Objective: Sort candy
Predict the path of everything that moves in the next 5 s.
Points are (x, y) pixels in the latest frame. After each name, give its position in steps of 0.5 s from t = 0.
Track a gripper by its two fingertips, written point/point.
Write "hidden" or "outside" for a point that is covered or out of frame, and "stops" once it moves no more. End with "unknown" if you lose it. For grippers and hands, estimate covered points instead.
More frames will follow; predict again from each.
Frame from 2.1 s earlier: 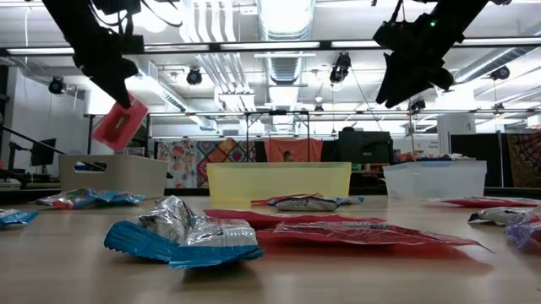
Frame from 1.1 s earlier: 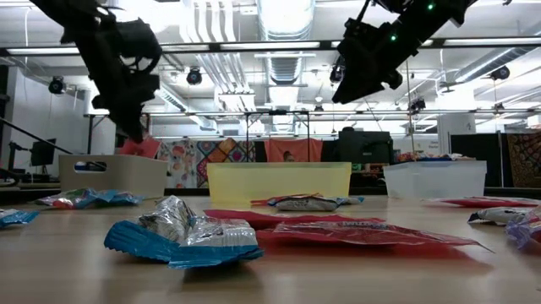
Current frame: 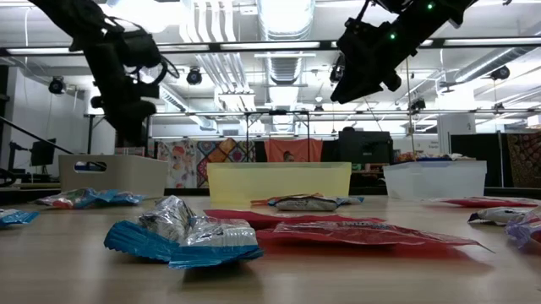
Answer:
white wrapped chocolate bar: (306, 203) (306, 203) (306, 203) (306, 203) (306, 203) (303, 203) (305, 159) (365, 125) (421, 139) (434, 153) hidden
robot's left gripper: (132, 142)/(138, 145) (167, 120)/(172, 115) (192, 64)/(190, 54) (203, 43)/(202, 33) (208, 53)/(208, 44) (210, 58)/(210, 51) (211, 58)/(211, 52) (212, 60)/(213, 55) (213, 62)/(214, 56) (213, 62)/(215, 57) (209, 68)/(212, 62)
robot's right gripper: (334, 98)/(340, 101) (333, 100)/(339, 103) (340, 89)/(342, 98) (342, 140)/(340, 140) (321, 195)/(323, 190) (320, 216)/(322, 212) (316, 167)/(316, 168) (370, 115)/(373, 117) (437, 137)/(442, 137) (422, 150)/(432, 148) (409, 149)/(422, 148)

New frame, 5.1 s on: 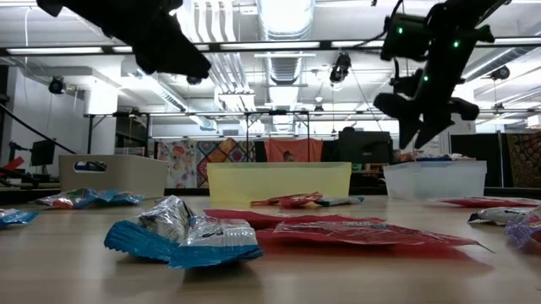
candy in blue, green and red wrapper: (76, 198) (76, 198) (76, 198) (76, 199) (76, 199) (79, 198) (93, 197) (155, 199) (194, 200) stops
robot's left gripper: (205, 75)/(208, 69) (167, 110)/(169, 101) (117, 166)/(123, 165) (105, 182)/(111, 187) (90, 187)/(94, 199) (88, 192)/(91, 203) (90, 205)/(90, 205) (139, 164)/(139, 164) (171, 126)/(171, 126) (192, 165)/(184, 165) (189, 187)/(184, 189)
robot's right gripper: (402, 145)/(414, 145) (377, 124)/(387, 127) (375, 123)/(385, 125) (375, 123)/(385, 125) (375, 123)/(385, 126) (375, 123)/(385, 126) (376, 122)/(385, 125) stops

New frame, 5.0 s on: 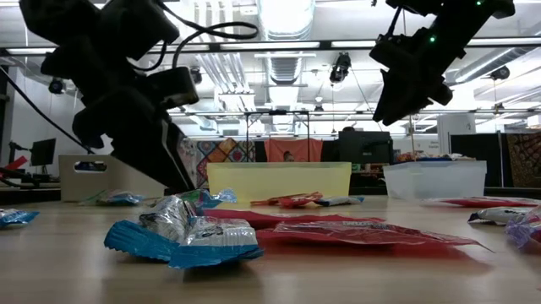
candy in blue, green and red wrapper: (195, 200) (197, 198) (201, 186) (204, 193) (205, 198) (207, 197) (211, 196) (221, 156) (261, 126) (259, 162) (258, 191)
robot's left gripper: (189, 187)/(184, 189) (183, 196)/(181, 196) (188, 187)/(188, 187) (215, 119)/(215, 119) (214, 130)/(213, 129) (200, 180)/(194, 182) (207, 206)/(204, 209) (215, 161)/(214, 161) (256, 130)/(256, 131) (262, 157)/(264, 158) (256, 139)/(258, 138)
robot's right gripper: (377, 119)/(385, 122) (373, 117)/(381, 120) (373, 116)/(381, 120) (372, 116)/(380, 120) (372, 117)/(380, 120) (374, 132)/(382, 134) stops

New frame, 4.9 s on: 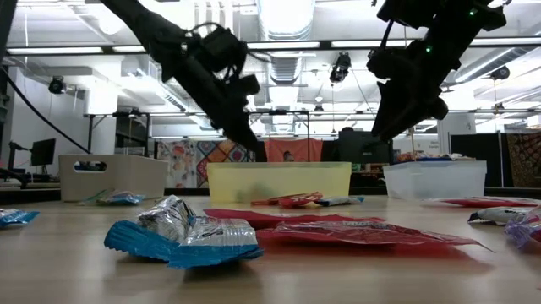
white and blue Hershey's bar: (514, 216) (514, 216) (514, 216) (514, 216) (514, 216) (497, 215) (488, 211) (437, 196) (367, 202) (325, 205) (325, 205)
robot's left gripper: (256, 148)/(258, 148) (243, 95)/(242, 91) (203, 71)/(201, 65) (199, 76)/(196, 71) (199, 81)/(196, 76) (200, 80)/(197, 75) (200, 80)/(197, 75) (200, 81)/(198, 77) (202, 78)/(200, 74) (202, 80)/(201, 76) (206, 94)/(205, 91)
robot's right gripper: (375, 135)/(382, 138) (371, 119)/(376, 132) (446, 160)/(453, 168) (495, 188)/(508, 187) (517, 231)/(532, 224) (463, 220)/(469, 219) (444, 208)/(447, 208) (400, 175)/(400, 175) (368, 104)/(368, 104) (357, 147)/(357, 147) (335, 186)/(327, 185)

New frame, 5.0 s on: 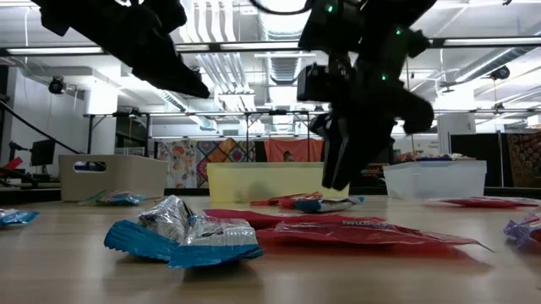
white and blue Hershey's bar: (325, 205) (325, 204) (332, 183) (340, 161) (372, 156) (420, 163) hidden hidden hidden hidden hidden
robot's left gripper: (206, 94)/(205, 91) (208, 96)/(206, 93) (210, 93)/(208, 90) (210, 93)/(209, 90) (216, 83)/(214, 80) (217, 82)/(215, 78) (214, 85)/(213, 82) (200, 101)/(198, 95) (194, 96)/(187, 87) (216, 99)/(209, 90) (229, 132)/(228, 131)
robot's right gripper: (335, 186)/(327, 185) (337, 208)/(324, 204) (339, 228)/(334, 226) (340, 194)/(340, 194) (376, 127)/(376, 127) (431, 148)/(431, 148) (425, 157)/(426, 157) (395, 130)/(395, 130) (372, 102)/(372, 102) (373, 76)/(373, 76) (379, 105)/(379, 105)

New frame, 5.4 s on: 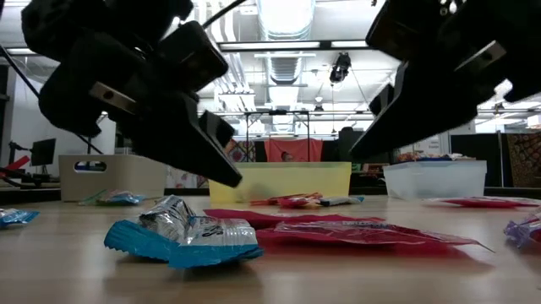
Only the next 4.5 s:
red Twizzlers packet: (292, 220) (292, 220) (292, 220) (291, 219) (291, 217) (290, 215) (271, 134) (252, 87) (241, 64) (240, 59)
robot's left gripper: (234, 178)/(234, 178) (246, 205)/(246, 205) (249, 220)/(249, 220) (252, 221)/(252, 221) (253, 220)/(253, 220) (252, 196)/(252, 196) (234, 78)/(234, 78) (205, 41)/(191, 35) (228, 64)/(217, 63) (226, 56)/(226, 56)
robot's right gripper: (354, 156)/(354, 156) (344, 169)/(343, 169) (338, 155)/(329, 166) (325, 219)/(319, 216) (320, 225)/(318, 223) (319, 221)/(319, 221) (295, 140)/(295, 140) (270, 96)/(270, 96) (263, 78)/(263, 78) (261, 72)/(262, 79)

